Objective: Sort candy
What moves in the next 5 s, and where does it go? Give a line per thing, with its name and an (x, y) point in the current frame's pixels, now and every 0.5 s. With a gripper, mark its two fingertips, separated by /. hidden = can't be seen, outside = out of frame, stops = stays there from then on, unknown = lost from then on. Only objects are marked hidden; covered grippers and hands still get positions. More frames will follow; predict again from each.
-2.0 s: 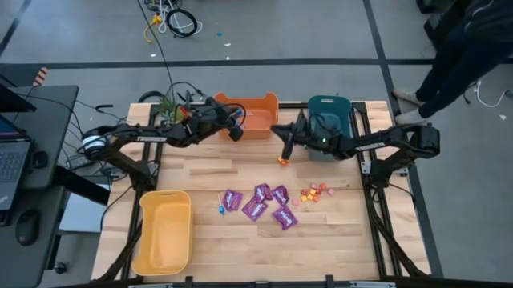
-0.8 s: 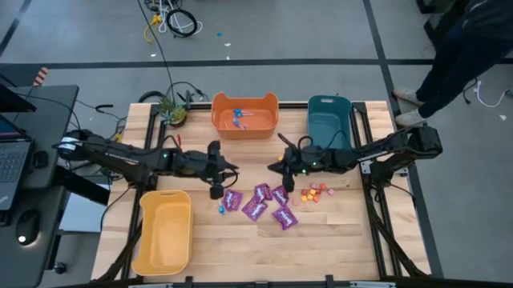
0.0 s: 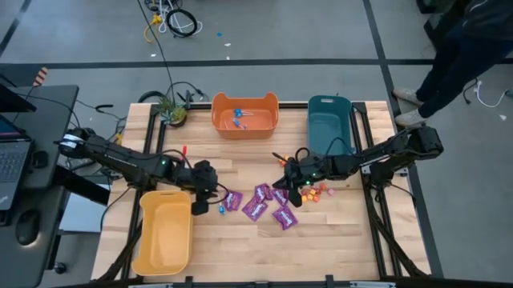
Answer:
robot's left gripper: (217, 192)/(217, 196) (219, 196)/(219, 201) (218, 207)/(217, 211) (220, 204)/(219, 209) (222, 210)/(222, 215) (223, 208)/(223, 213) (218, 195)/(219, 199) (220, 190)/(220, 194) (220, 184)/(219, 188) (223, 186)/(221, 190) (224, 184)/(222, 188)

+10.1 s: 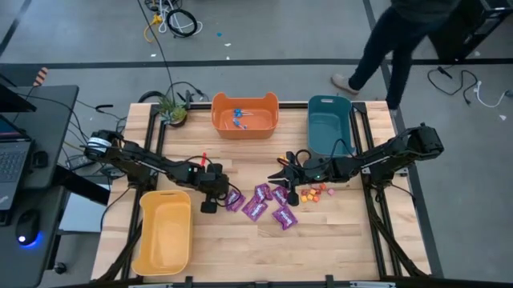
blue lollipop: hidden hidden (222, 190) (231, 156) (238, 125) (236, 113) (238, 114) (239, 116) (238, 117) (238, 118) (239, 123)
robot's left gripper: (223, 192)/(223, 193) (222, 190)/(222, 190) (223, 182)/(223, 182) (236, 150)/(236, 150) (238, 117)/(238, 117) (238, 95)/(238, 95) (234, 98)/(234, 98) (232, 106)/(232, 106) stops

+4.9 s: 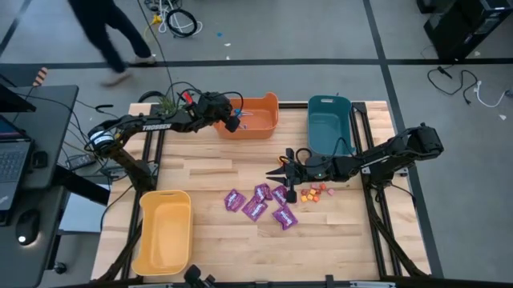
robot's left gripper: (229, 107)/(232, 109) (236, 104)/(238, 106) (241, 122)/(242, 126) (228, 157)/(228, 162) (218, 177)/(219, 182) (213, 195)/(213, 200) (208, 185)/(209, 190) stops
robot's right gripper: (266, 178)/(266, 175) (265, 177)/(265, 174) (264, 174)/(264, 171) (264, 170)/(264, 167) (258, 165)/(259, 162) (255, 162)/(255, 160) (277, 171)/(277, 169) (291, 186)/(291, 183) (285, 191)/(286, 188) (283, 187)/(284, 182) (282, 188)/(283, 183)

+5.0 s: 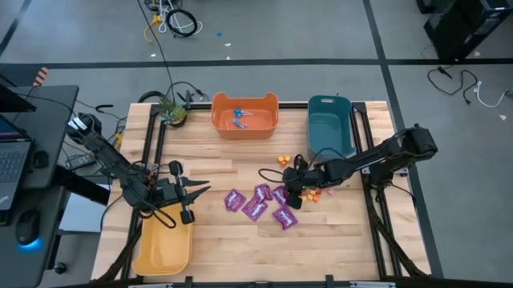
purple candy packet: (281, 195) (281, 196) (281, 195) (282, 195) (283, 188) (297, 160) (319, 126) (324, 120) (321, 120) (316, 121) (316, 121)
robot's right gripper: (282, 188)/(283, 183) (281, 191)/(283, 185) (281, 190)/(282, 187) (281, 187)/(281, 187) (282, 180)/(282, 180) (297, 152)/(297, 152) (324, 117)/(324, 117) (330, 111)/(330, 111) (323, 115)/(323, 115) (321, 118)/(322, 117) (320, 119)/(323, 117)

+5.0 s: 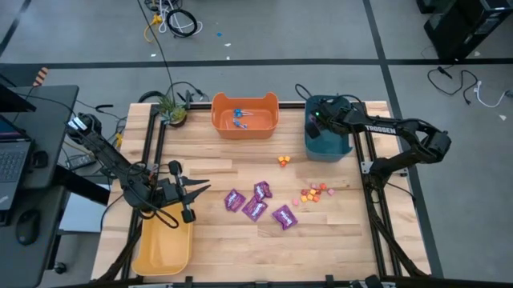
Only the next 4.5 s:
robot's right gripper: (320, 119)/(323, 117) (324, 119)/(327, 117) (325, 120)/(328, 118) (302, 144)/(304, 140) (285, 176)/(285, 172) (272, 191)/(271, 187) (266, 194)/(266, 189) stops

